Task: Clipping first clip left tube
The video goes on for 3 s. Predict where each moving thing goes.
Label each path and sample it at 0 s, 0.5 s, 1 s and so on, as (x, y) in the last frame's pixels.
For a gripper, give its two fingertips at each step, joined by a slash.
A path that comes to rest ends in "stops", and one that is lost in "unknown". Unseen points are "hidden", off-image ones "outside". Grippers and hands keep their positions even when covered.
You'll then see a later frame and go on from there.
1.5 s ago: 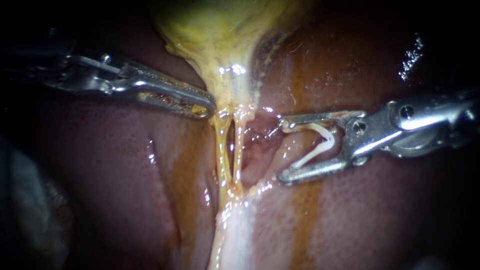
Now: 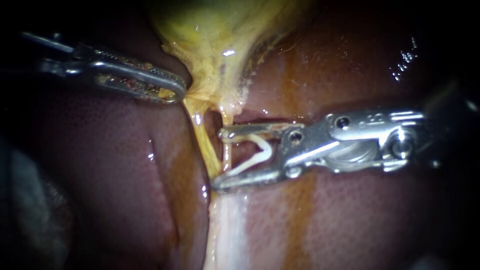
white surgical clip: (250, 154) (240, 159) (221, 177) (206, 196) (197, 212) (199, 208) (202, 203)
yellow duct tube: (205, 148) (205, 148) (204, 149) (200, 155) (194, 162) (195, 160) (197, 157)
right gripper: (221, 134)/(212, 184) (215, 141)/(206, 189) (195, 159)/(189, 207) (176, 178)/(174, 228) (164, 194)/(163, 246) (166, 194)/(164, 235) (168, 194)/(165, 225)

